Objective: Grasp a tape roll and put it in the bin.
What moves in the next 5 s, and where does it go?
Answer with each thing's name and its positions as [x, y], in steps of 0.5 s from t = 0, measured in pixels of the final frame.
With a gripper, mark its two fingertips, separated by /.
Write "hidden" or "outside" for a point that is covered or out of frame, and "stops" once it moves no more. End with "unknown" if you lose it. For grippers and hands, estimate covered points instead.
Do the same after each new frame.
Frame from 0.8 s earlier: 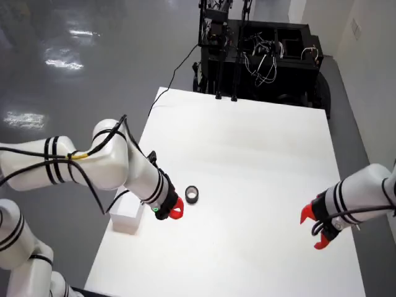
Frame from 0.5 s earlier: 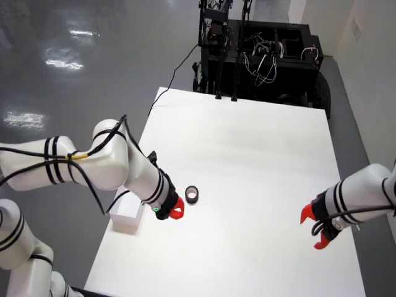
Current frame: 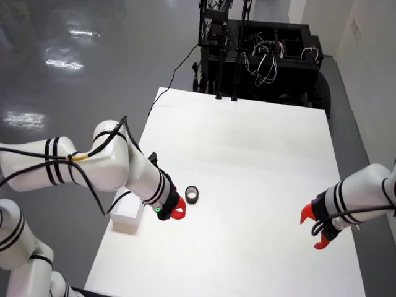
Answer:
black tape roll: [192, 194] [192, 194] [192, 194] [192, 194] [192, 194] [192, 194] [192, 194] [192, 194] [191, 182] [171, 165] [150, 165]
gripper: [179, 213]/[179, 213] [191, 205]/[191, 205] [205, 174]/[200, 193] [198, 175]/[196, 196] [194, 185]/[193, 203] [192, 188]/[191, 205] [194, 192]/[194, 205] [194, 201]/[194, 201] [195, 193]/[195, 194] [176, 169]/[176, 169] [142, 167]/[142, 167]

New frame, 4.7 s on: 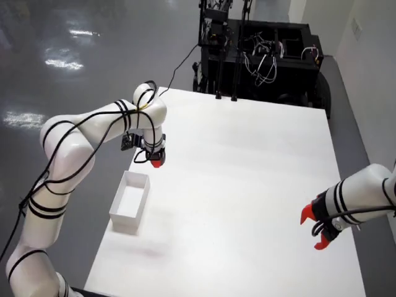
black tape roll: [158, 158] [145, 170] [132, 181] [129, 191] [130, 197] [131, 210] [131, 210] [131, 210] hidden hidden [131, 210]
gripper: [159, 165]/[159, 166] [138, 173]/[138, 174] [135, 188]/[135, 188] [133, 197]/[133, 197] [134, 196]/[135, 204] [133, 200]/[133, 201] [138, 181]/[138, 181] [165, 188]/[165, 188] [187, 220]/[186, 220] [192, 241]/[191, 241] [188, 236]/[188, 236]

